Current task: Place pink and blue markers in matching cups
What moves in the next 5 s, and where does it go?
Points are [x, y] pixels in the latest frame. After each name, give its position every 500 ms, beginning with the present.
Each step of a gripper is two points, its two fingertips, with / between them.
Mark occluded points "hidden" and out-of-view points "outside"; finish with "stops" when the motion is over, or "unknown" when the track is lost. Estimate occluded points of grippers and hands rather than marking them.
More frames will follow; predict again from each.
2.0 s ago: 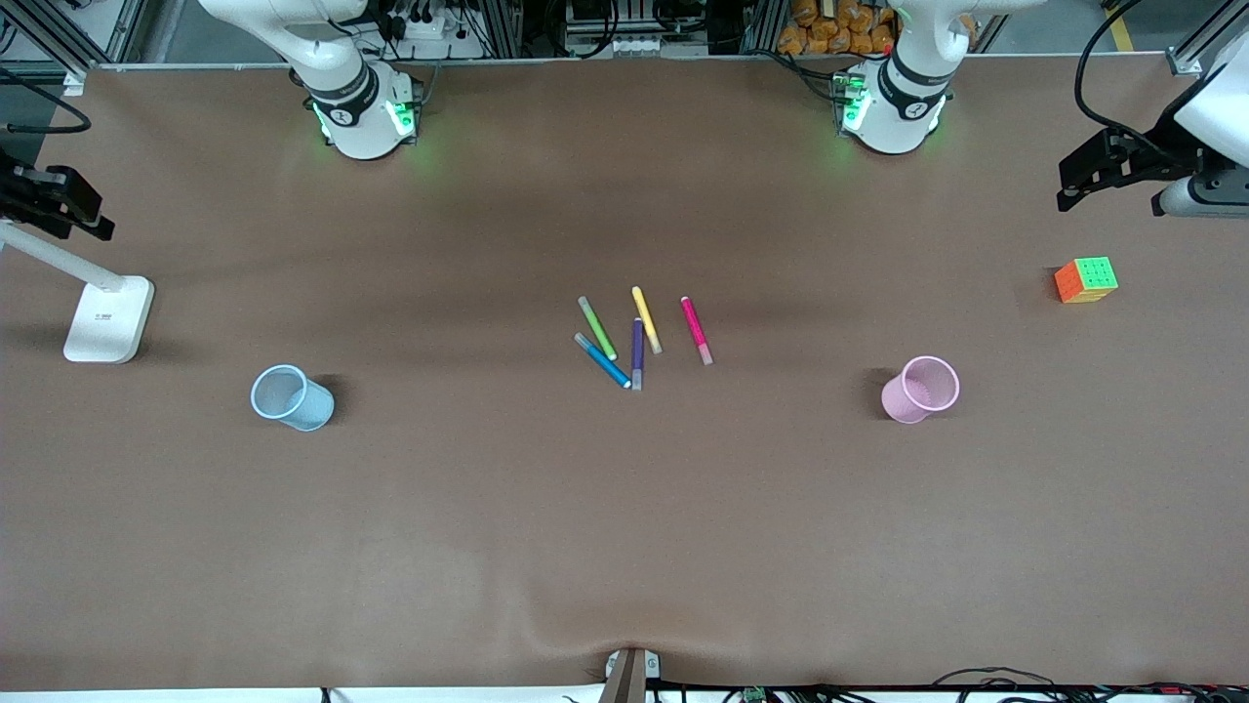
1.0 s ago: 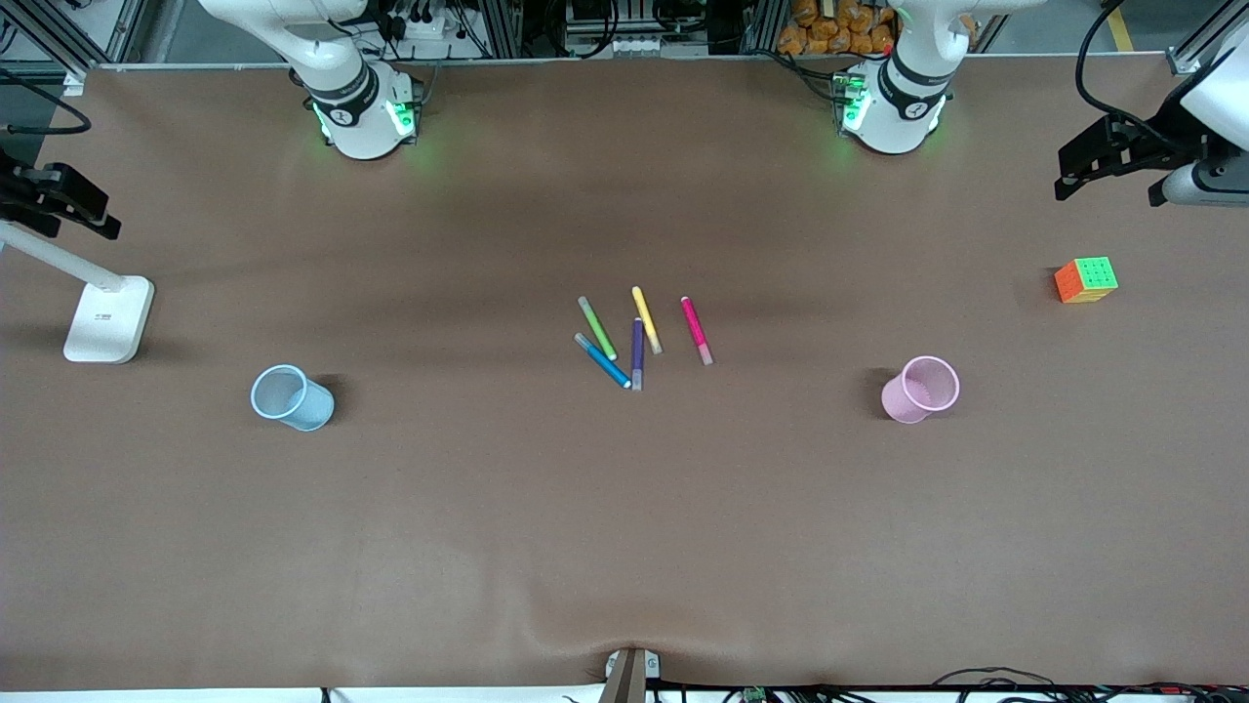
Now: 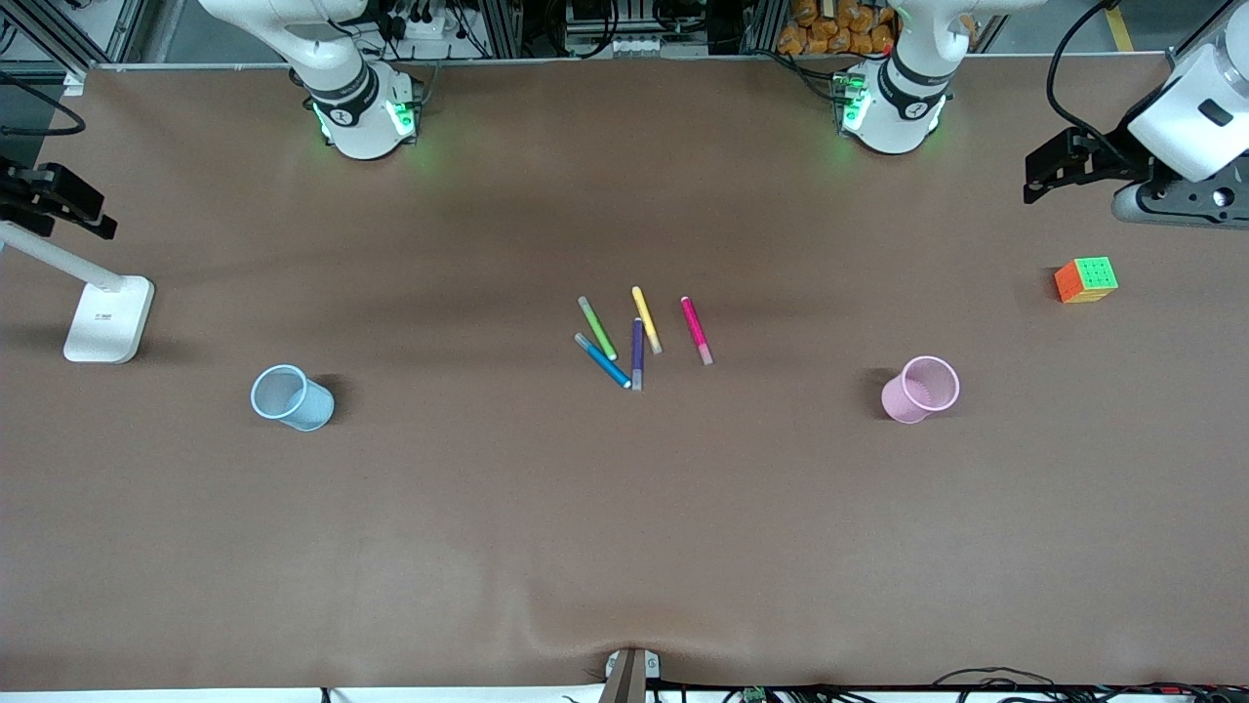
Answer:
robot's left gripper: [1032, 201]/[1116, 206] [1020, 193]/[1104, 197] [988, 209]/[1067, 214] [940, 239]/[1011, 247] [918, 238]/[988, 249] [913, 240]/[982, 251] [906, 244]/[974, 255] [898, 242]/[965, 254] [882, 245]/[947, 259] [834, 251]/[895, 268] [790, 291]/[848, 286]
robot's right gripper: [54, 230]/[113, 232] [57, 231]/[111, 233] [46, 229]/[115, 231] [60, 231]/[111, 233] [45, 228]/[116, 230] [68, 232]/[117, 234] [126, 262]/[194, 257] [256, 342]/[301, 335] [365, 369]/[427, 351] [493, 388]/[547, 362] [547, 400]/[595, 372]

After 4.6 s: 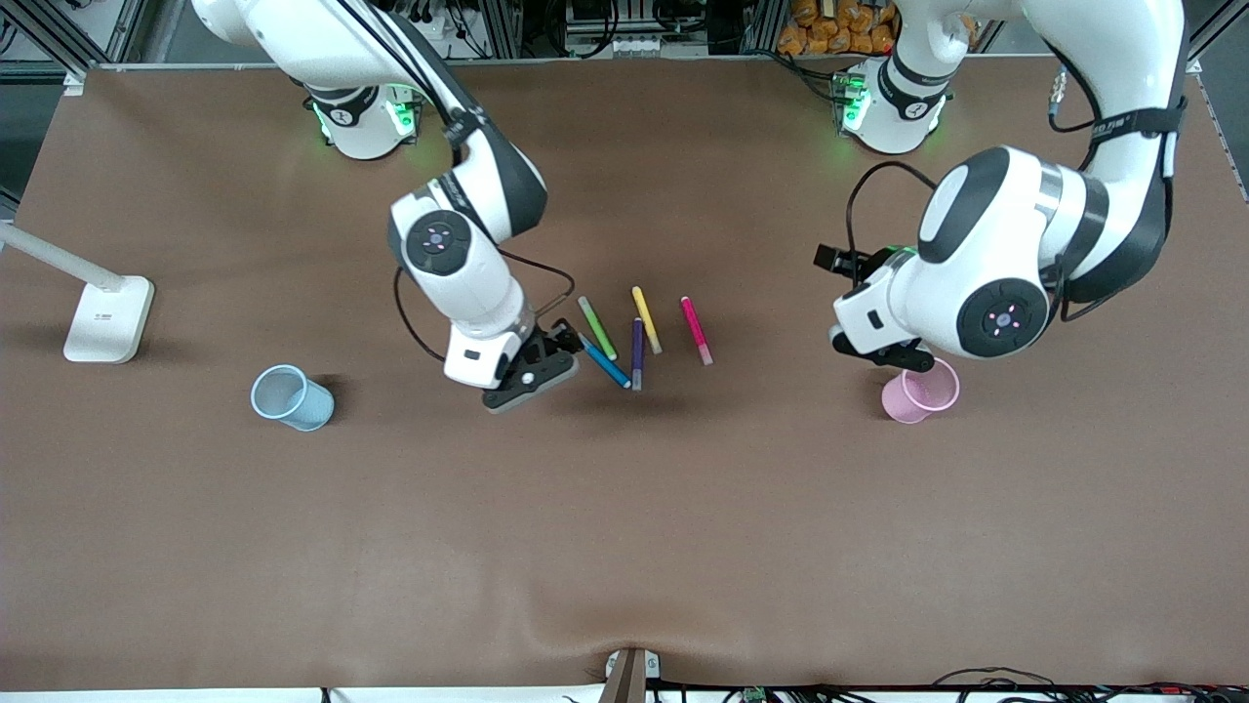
pink marker: [697, 330] [697, 330] [697, 330] [697, 330] [697, 330] [697, 330] [697, 330] [697, 330] [704, 336] [715, 343] [766, 326]
robot's left gripper: [829, 258]/[889, 273] [773, 300]/[830, 288] [745, 318]/[795, 301] [714, 329]/[758, 309] [692, 333]/[735, 314] [687, 344]/[724, 329] [689, 347]/[720, 334] [691, 351]/[718, 340] [702, 349]/[710, 345] [723, 364]/[731, 360] [777, 349]/[785, 344]
robot's right gripper: [518, 394]/[569, 367] [552, 399]/[599, 372] [575, 398]/[618, 370] [582, 400]/[623, 373] [584, 400]/[624, 373] [593, 398]/[618, 382] [611, 392]/[619, 386] [617, 393]/[625, 387] [578, 393]/[587, 387] [479, 387]/[487, 379] [365, 394]/[372, 385]

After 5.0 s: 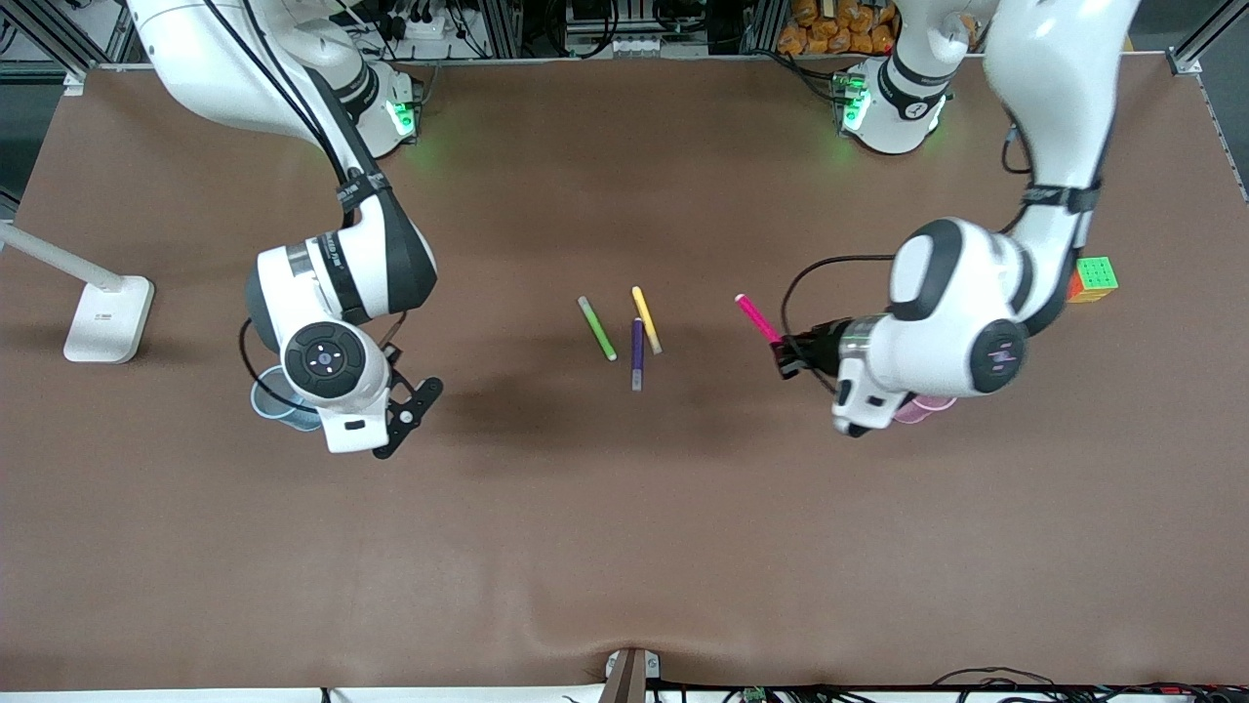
pink marker: [765, 326] [859, 313] [944, 316] [964, 329] [982, 343] [1000, 356] [995, 359] [988, 361] [975, 369] [960, 380] [941, 388]
robot's left gripper: [776, 350]/[784, 344] [876, 336]/[885, 330] [964, 341]/[973, 335] [988, 338]/[998, 332] [1028, 358]/[1038, 352] [1024, 375]/[1033, 369] [1016, 370]/[1026, 364] [1001, 374]/[1011, 369] [989, 382]/[999, 378] [972, 393]/[982, 389] [951, 399]/[961, 396]
robot's right gripper: [366, 394]/[373, 385] [295, 388]/[303, 379] [257, 401]/[264, 392] [264, 403]/[272, 394] [267, 406]/[279, 391] [267, 406]/[281, 390] [254, 406]/[272, 386] [233, 396]/[256, 374] [197, 402]/[250, 355] [145, 401]/[213, 361] [94, 395]/[172, 366]

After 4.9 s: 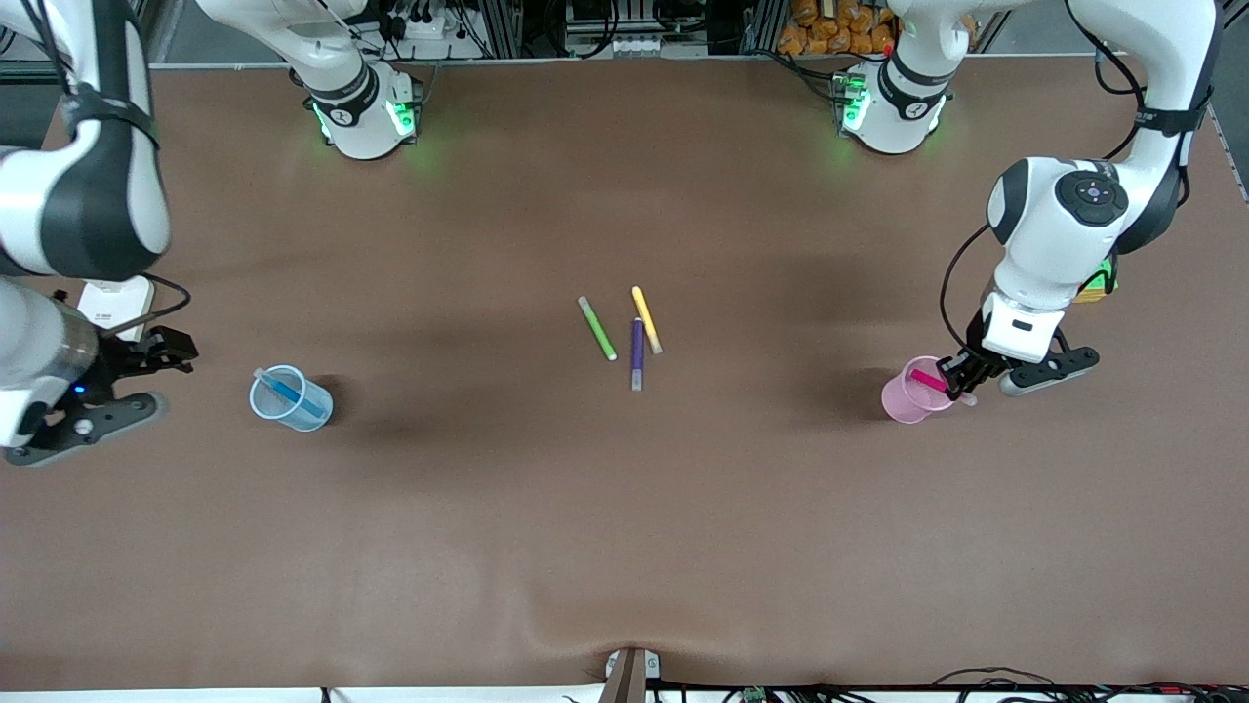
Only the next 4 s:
robot's left gripper: [955, 399]/[965, 396] [940, 403]/[969, 393] [933, 398]/[993, 380] [969, 391]/[1035, 369] [1046, 359]/[1117, 331] [1084, 314]/[1172, 307] [1062, 239]/[1150, 237] [1046, 177]/[1135, 176] [1059, 174]/[1149, 173]
robot's right gripper: [106, 398]/[184, 367] [66, 377]/[145, 357] [42, 319]/[125, 313] [23, 261]/[108, 260] [29, 227]/[113, 228] [71, 234]/[100, 234] [50, 231]/[110, 232] [67, 232]/[103, 233] [73, 232]/[99, 234]

